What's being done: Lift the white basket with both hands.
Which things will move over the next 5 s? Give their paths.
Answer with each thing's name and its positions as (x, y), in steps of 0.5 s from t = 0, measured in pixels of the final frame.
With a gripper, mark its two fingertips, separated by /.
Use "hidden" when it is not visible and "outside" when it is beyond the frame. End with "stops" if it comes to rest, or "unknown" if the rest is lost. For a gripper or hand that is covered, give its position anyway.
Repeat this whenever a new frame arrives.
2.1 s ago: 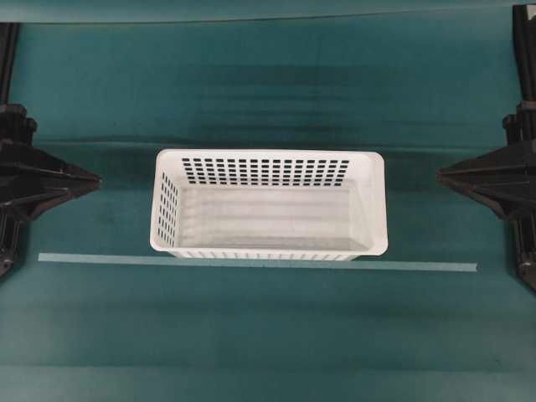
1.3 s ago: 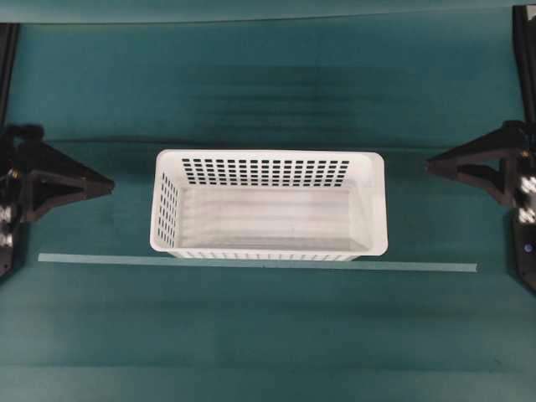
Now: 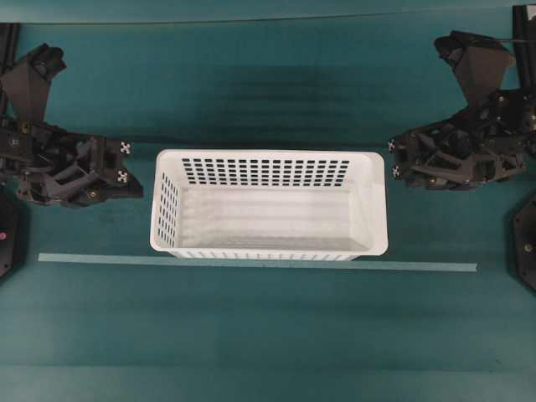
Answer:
white perforated plastic basket: (269, 203) (269, 203) (269, 203) (269, 203) (270, 203) (273, 203) (272, 203) (269, 195) (267, 168) (267, 136) (268, 99)
robot's left gripper: (147, 188)/(149, 188) (130, 192)/(169, 185) (147, 201)/(194, 197) (166, 210)/(213, 207) (169, 212)/(215, 209) (189, 213)/(196, 213) (190, 213)/(197, 213) (191, 208)/(197, 207) (176, 176)/(183, 176) (160, 146)/(166, 145) (141, 100)/(147, 99)
robot's right gripper: (403, 179)/(409, 179) (373, 177)/(421, 177) (344, 189)/(394, 190) (336, 205)/(385, 207) (332, 209)/(381, 211) (354, 212)/(364, 213) (353, 212)/(363, 213) (354, 208)/(365, 209) (359, 187)/(372, 188) (366, 164)/(379, 165) (375, 128)/(390, 129)

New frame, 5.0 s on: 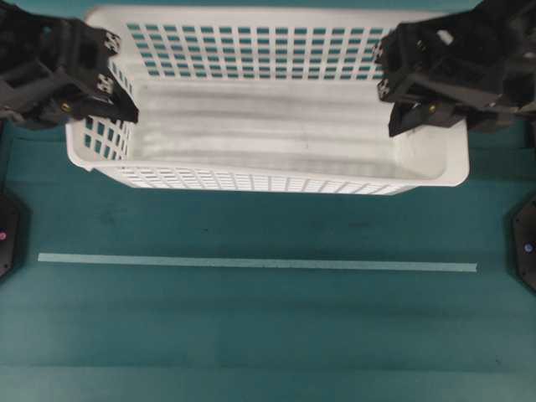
white perforated plastic basket: (268, 100) (277, 75) (275, 64) (270, 61) (270, 70) (269, 116) (265, 152) (263, 176) (263, 192) (266, 204) (269, 207)
robot's left gripper: (141, 101)/(147, 99) (137, 71)/(143, 69) (119, 60)/(125, 57) (106, 57)/(112, 54) (116, 69)/(122, 67) (143, 134)/(150, 134) (162, 157)/(168, 157) (170, 180)/(176, 180) (181, 195)/(185, 195) (186, 209)/(191, 210) (193, 215)/(196, 216)
robot's right gripper: (375, 128)/(390, 130) (387, 100)/(402, 102) (397, 77)/(413, 79) (396, 73)/(412, 75) (397, 83)/(413, 84) (371, 137)/(386, 136) (362, 174)/(375, 174) (352, 197)/(363, 198) (345, 210)/(356, 210) (349, 221)/(360, 221) (351, 225)/(362, 225)

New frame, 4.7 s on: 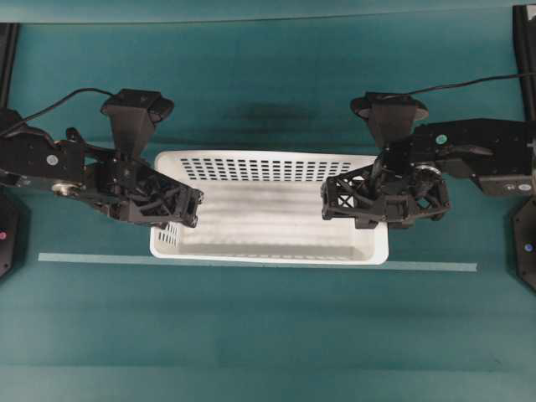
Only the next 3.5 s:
robot's left gripper: (190, 215)/(194, 215) (193, 215)/(196, 216) (192, 215)/(196, 216) (192, 216)/(196, 216) (174, 210)/(218, 222) (156, 206)/(202, 219) (152, 198)/(197, 213) (129, 167)/(162, 190)
robot's right gripper: (351, 223)/(362, 223) (351, 225)/(362, 225) (347, 224)/(357, 224) (313, 220)/(360, 220) (313, 220)/(362, 219) (333, 218)/(381, 219) (334, 201)/(383, 203) (365, 158)/(407, 155)

